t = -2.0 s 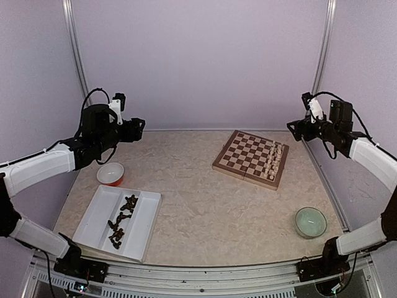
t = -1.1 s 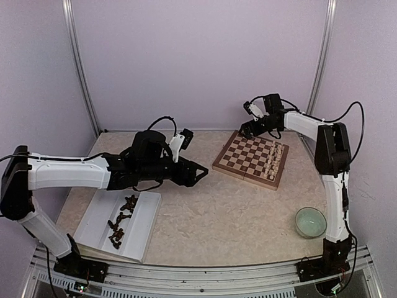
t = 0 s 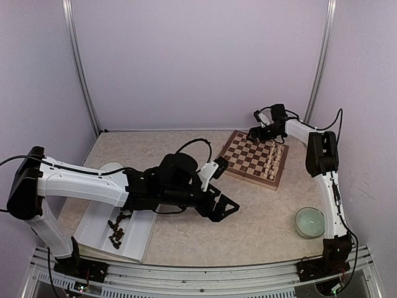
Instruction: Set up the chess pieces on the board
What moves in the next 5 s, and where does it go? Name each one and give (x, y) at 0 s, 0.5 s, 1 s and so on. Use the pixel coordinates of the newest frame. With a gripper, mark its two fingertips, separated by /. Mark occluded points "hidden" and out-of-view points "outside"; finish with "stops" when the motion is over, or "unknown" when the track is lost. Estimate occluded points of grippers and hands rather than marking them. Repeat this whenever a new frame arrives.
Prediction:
wooden chessboard with white pieces: (251, 159) (251, 159) (251, 159) (250, 160) (244, 169) (229, 190) (228, 202) (228, 202) (227, 204) (224, 206) (230, 204)
robot's left gripper: (220, 194)/(238, 208) (217, 194)/(236, 208) (213, 195)/(232, 209) (213, 193)/(232, 206) (202, 197)/(221, 210) (169, 181)/(190, 185) (144, 157)/(165, 154) (185, 160)/(199, 160) (193, 173)/(207, 172) (183, 186)/(198, 185) (185, 208)/(202, 213)
robot's right gripper: (247, 138)/(261, 136) (245, 139)/(258, 136) (247, 138)/(261, 135) (247, 140)/(260, 138) (237, 148)/(247, 144) (209, 172)/(215, 165) (217, 168)/(221, 155) (267, 214)/(265, 202) (277, 231)/(277, 231) (272, 222)/(272, 221) (274, 206)/(274, 206)

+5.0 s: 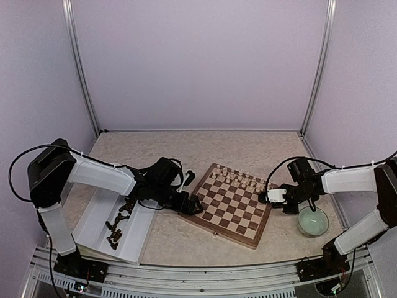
dark chess piece: (109, 225) (109, 225) (109, 225) (109, 225) (109, 225) (109, 225) (109, 225) (122, 216) (160, 203) (200, 218) (210, 222)
robot's left gripper: (184, 206)/(202, 210) (182, 223)/(201, 232) (158, 208)/(181, 213) (105, 219)/(120, 216) (97, 216)/(104, 213) (102, 220)/(110, 218) (105, 224)/(110, 223) (110, 220)/(112, 220) (163, 198)/(165, 198) (209, 216)/(211, 216) (209, 220)/(211, 220)
robot's right gripper: (274, 207)/(274, 207) (268, 200)/(268, 200) (271, 191)/(272, 185) (266, 178)/(268, 169) (254, 192)/(254, 183) (254, 194)/(255, 185) (254, 195)/(254, 186) (254, 197)/(255, 188) (255, 198)/(255, 190) stops

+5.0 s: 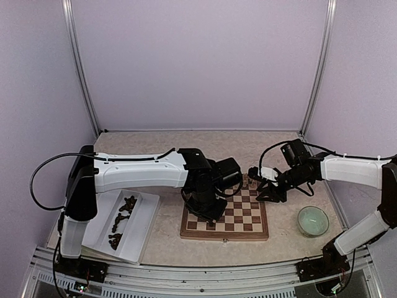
dark chess pawn: (125, 217) (125, 217) (125, 217) (125, 217) (125, 217) (125, 217) hidden hidden (185, 190) (206, 191) (215, 190)
tall dark chess piece: (118, 219) (118, 219) (118, 219) (118, 219) (118, 219) hidden hidden (132, 199) (179, 202) (198, 205) (207, 204)
slender dark chess piece: (115, 227) (115, 227) (115, 227) (115, 227) (115, 227) (115, 227) (118, 221) (133, 203) (177, 207) (167, 205) (167, 205)
robot's left gripper: (209, 219)/(211, 220) (208, 221)/(212, 222) (204, 218)/(217, 224) (130, 206)/(144, 207) (115, 213)/(123, 214) (112, 222)/(120, 223) (115, 225)/(118, 225) (129, 196)/(133, 196) (181, 200)/(184, 201) (201, 202)/(203, 202) (206, 204)/(208, 204)
robot's right gripper: (257, 199)/(258, 191) (257, 199)/(258, 191) (257, 199)/(258, 191) (257, 200)/(258, 191) (257, 200)/(257, 192) (257, 200)/(257, 192) (257, 201)/(257, 192) (254, 202)/(254, 194) (239, 176)/(238, 169) (228, 180)/(225, 168) (221, 195)/(214, 180)

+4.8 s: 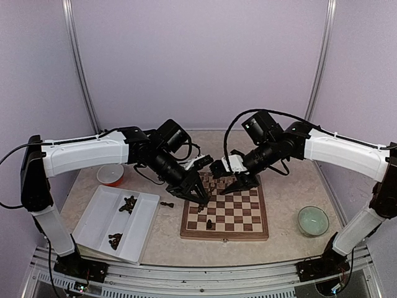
dark chess pawn: (210, 191) (220, 189) (227, 187) (229, 185) (227, 184) (226, 183) (231, 173) (249, 205) (256, 220) stops
tall dark chess piece: (202, 205) (213, 203) (221, 200) (223, 197) (222, 197) (220, 196) (220, 197) (213, 196) (210, 194) (210, 192) (215, 201)
robot's left gripper: (205, 203)/(207, 202) (208, 202)/(210, 202) (225, 196)/(227, 197) (225, 196)/(227, 197) (224, 194)/(226, 195) (223, 192)/(226, 193) (222, 192)/(224, 193) (213, 194)/(216, 195) (212, 189)/(214, 190) (212, 188)/(214, 189) (217, 195)/(219, 196)
robot's right gripper: (221, 193)/(215, 178) (226, 181)/(221, 168) (229, 177)/(224, 171) (228, 177)/(225, 173) (228, 177)/(225, 174) (227, 178)/(225, 176) (228, 172)/(228, 172) (254, 209)/(254, 208) (256, 218)/(255, 217) (255, 220)/(254, 215) (245, 191)/(244, 179)

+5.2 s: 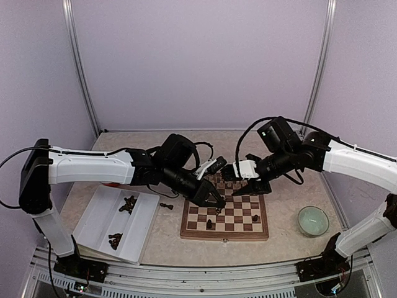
tall dark chess piece: (219, 208) (223, 214) (222, 210) (234, 182) (237, 173) (238, 172) (238, 173) (237, 173) (233, 184) (227, 213) (223, 225)
robot's left gripper: (222, 204)/(224, 205) (226, 211)/(228, 211) (226, 206)/(228, 205) (210, 173)/(218, 179) (216, 165)/(227, 174) (234, 165)/(241, 171) (235, 168)/(241, 173) (235, 171)/(238, 173) (228, 185)/(231, 188) (224, 219)/(226, 222) (225, 222)/(227, 225)
robot's right gripper: (233, 195)/(230, 180) (230, 211)/(224, 197) (228, 207)/(226, 202) (238, 185)/(237, 181) (239, 178)/(237, 175) (239, 179)/(237, 176) (239, 180)/(237, 177) (239, 181)/(237, 178) (262, 180)/(262, 170) (265, 179)/(266, 169) (265, 180)/(266, 169)

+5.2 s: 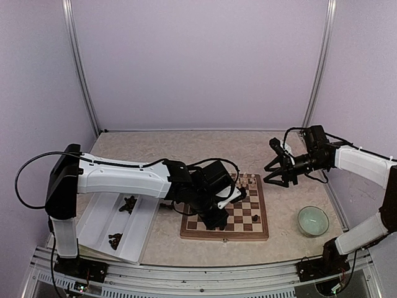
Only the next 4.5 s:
slender dark chess piece: (167, 205) (167, 205) (167, 205) (167, 205) (167, 205) (167, 205) (167, 205) (167, 205) (179, 186) (192, 167)
robot's left gripper: (222, 222)/(224, 225) (221, 220)/(223, 222) (218, 218)/(225, 226) (197, 182)/(210, 193) (145, 175)/(160, 180) (121, 154)/(141, 153) (126, 161)/(145, 160) (127, 162)/(145, 161) (145, 148)/(159, 147) (182, 153)/(191, 151)
robot's right gripper: (265, 180)/(266, 169) (265, 181)/(266, 170) (265, 182)/(265, 171) (261, 179)/(261, 169) (213, 173)/(215, 163) (174, 205)/(177, 194) (170, 214)/(173, 203) (171, 210)/(172, 207) (190, 170)/(190, 168) (202, 162)/(202, 160)

